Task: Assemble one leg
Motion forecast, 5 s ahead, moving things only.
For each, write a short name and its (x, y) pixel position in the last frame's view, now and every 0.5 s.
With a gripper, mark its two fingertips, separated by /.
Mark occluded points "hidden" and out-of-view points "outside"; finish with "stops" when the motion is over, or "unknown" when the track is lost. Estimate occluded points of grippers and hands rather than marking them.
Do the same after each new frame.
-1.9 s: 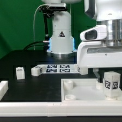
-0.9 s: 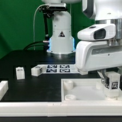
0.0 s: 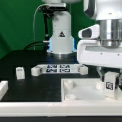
gripper: (107, 82)/(117, 84) (108, 82)/(116, 85) (104, 81)/outside (100, 84)/outside (103, 84)/(120, 82) (107, 84)/(116, 83) (107, 83)/(118, 84) (107, 83)/(116, 85) (100, 83)/outside (99, 85)/(121, 84) (101, 84)/(117, 82)

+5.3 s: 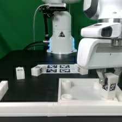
white table leg with tags: (109, 87) (111, 87) stops
white square tabletop: (87, 91) (89, 92) (90, 92) stops
gripper: (105, 84)/(113, 83) (106, 84)/(116, 84) (107, 84)/(118, 85) (108, 83)/(118, 86) (101, 83)/outside (99, 85)/(121, 85) (100, 85)/(118, 85) (106, 84)/(117, 85) (108, 84)/(117, 86) (105, 83)/(121, 87) (101, 83)/outside

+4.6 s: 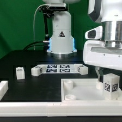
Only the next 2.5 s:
white table leg with tags: (111, 88) (111, 88) (111, 88) (110, 88) (109, 87) (104, 87)
white square tabletop: (90, 92) (90, 92) (90, 92) (90, 91) (88, 91) (84, 89)
gripper: (105, 83)/outside (100, 83)/outside (99, 84)/(120, 84) (105, 85)/(114, 85) (106, 84)/(117, 85) (98, 83)/(108, 86)

